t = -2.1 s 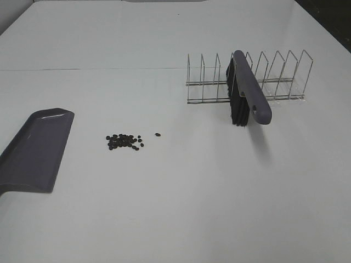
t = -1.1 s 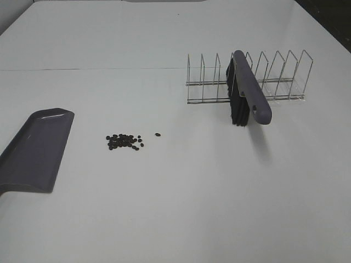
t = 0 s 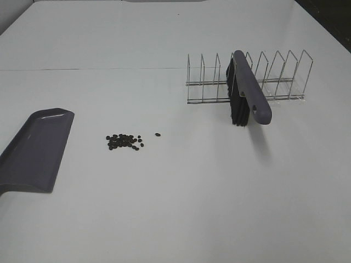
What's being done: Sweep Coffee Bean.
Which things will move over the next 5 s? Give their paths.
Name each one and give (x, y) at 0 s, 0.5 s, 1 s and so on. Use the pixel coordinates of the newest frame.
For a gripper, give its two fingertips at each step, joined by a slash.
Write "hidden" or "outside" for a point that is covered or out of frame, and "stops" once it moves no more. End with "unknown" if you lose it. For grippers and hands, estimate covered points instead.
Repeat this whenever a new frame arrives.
left gripper: outside outside outside outside outside outside outside outside outside (0, 189)/(4, 198) (0, 203)/(13, 210)

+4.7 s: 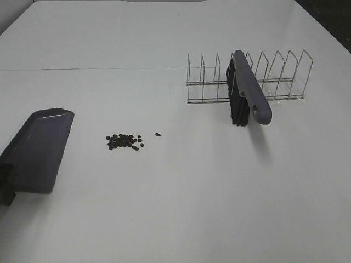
dark grey dustpan: (25, 163) (25, 163) (36, 162) (38, 158) (33, 146) (29, 134) (31, 122) (49, 132) (54, 142) (58, 148) (57, 149)
left gripper: (0, 197)/(8, 205) (0, 206)/(17, 214) (0, 204)/(10, 208) (0, 199)/(11, 203) (0, 188)/(8, 192) (0, 175)/(4, 179) (0, 155)/(2, 161) (0, 153)/(9, 163) (2, 165)/(16, 174) (4, 171)/(20, 180) (4, 172)/(19, 181)

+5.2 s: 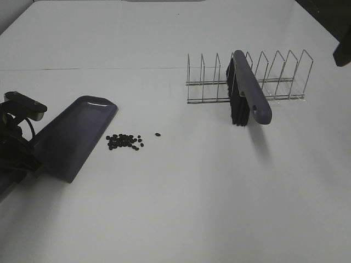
dark grey dustpan: (57, 149) (57, 151) (56, 152) (56, 152) (56, 153) (55, 153) (55, 154) (54, 153) (63, 152) (72, 151) (77, 151)
grey brush with black bristles: (245, 89) (245, 89) (245, 89) (246, 89) (247, 89) (249, 88) (258, 44) (288, 55) (259, 82) (226, 111) (183, 134)
left gripper: (3, 173)/(19, 182) (2, 175)/(18, 184) (2, 177)/(18, 186) (1, 177)/(17, 187) (1, 179)/(17, 188) (1, 180)/(16, 189) (1, 181)/(16, 190) (0, 178)/(13, 188) (9, 175)/(22, 185) (19, 171)/(32, 182) (25, 172)/(40, 182)
right gripper: (337, 65)/(350, 70) (279, 42)/(319, 46) (236, 62)/(273, 60) (229, 85)/(260, 83) (234, 88)/(257, 86) (239, 90)/(253, 89) (244, 48)/(262, 46) (271, 60)/(293, 56) (243, 87)/(263, 83) (212, 116)/(228, 110) (170, 139)/(185, 133)

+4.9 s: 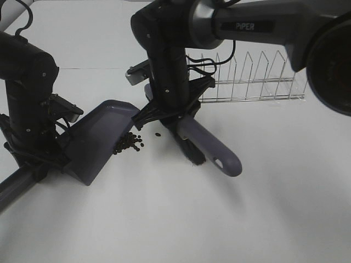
dark grey dustpan: (76, 151) (78, 152) (79, 152) (81, 152) (83, 151) (88, 144) (94, 135) (101, 121) (100, 125) (98, 129) (96, 133)
grey brush with black bristles: (188, 131) (157, 147) (128, 142) (116, 126) (121, 105) (163, 70) (208, 56) (266, 101) (264, 108) (257, 112) (251, 114)
pile of coffee beans: (127, 142) (127, 143) (104, 144) (93, 148) (90, 146) (91, 137) (93, 127) (95, 113) (95, 117) (95, 122) (95, 126)
left gripper: (24, 172)/(39, 182) (29, 174)/(45, 184) (30, 176)/(46, 186) (35, 178)/(52, 188) (39, 179)/(56, 188) (51, 173)/(69, 179) (63, 165)/(81, 168) (75, 155)/(95, 155) (72, 156)/(92, 157) (68, 158)/(88, 160) (65, 160)/(85, 162)
right gripper: (174, 137)/(189, 130) (142, 154)/(159, 147) (114, 150)/(130, 144) (103, 131)/(119, 124) (108, 110)/(126, 103) (145, 71)/(165, 65) (187, 55)/(209, 49) (242, 102)/(268, 94) (244, 109)/(267, 103) (241, 113)/(261, 108) (238, 116)/(256, 113)

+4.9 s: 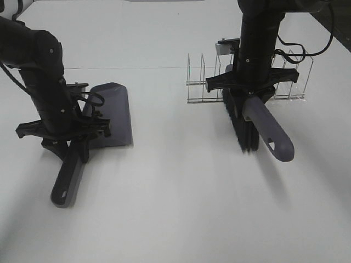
dark grey dustpan: (96, 133) (95, 133) (95, 133) (95, 133) (95, 133) (95, 128) (95, 121) (95, 114) (96, 117) (97, 122) (98, 127)
grey brush with black bristles: (251, 115) (248, 109) (238, 99) (235, 94) (236, 92) (236, 92) (234, 94) stops
pile of coffee beans: (95, 126) (94, 126) (94, 126) (94, 126) (94, 126) (94, 121) (94, 115) (94, 108) (95, 111) (96, 117) (97, 122)
left gripper: (65, 160)/(85, 162) (64, 160)/(84, 163) (64, 160)/(84, 163) (64, 160)/(84, 163) (64, 160)/(84, 163) (64, 155)/(84, 158) (64, 149)/(84, 151) (64, 142)/(84, 144) (60, 144)/(88, 146) (56, 148)/(92, 149) (51, 151)/(95, 152)
right gripper: (238, 116)/(256, 113) (235, 112)/(253, 109) (227, 100)/(243, 100) (225, 98)/(241, 97) (226, 96)/(242, 95) (231, 90)/(258, 88) (238, 81)/(279, 81) (244, 72)/(301, 73) (251, 76)/(312, 77) (259, 82)/(321, 84) (266, 89)/(330, 91)

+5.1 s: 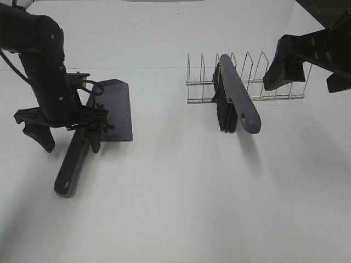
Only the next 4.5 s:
left gripper: (50, 152)/(96, 153) (15, 86)/(47, 88) (0, 47)/(1, 49) outside outside outside outside outside outside outside
right gripper: (267, 90)/(331, 92) (280, 77)/(340, 78) (299, 38)/(350, 39) outside outside outside outside outside outside outside

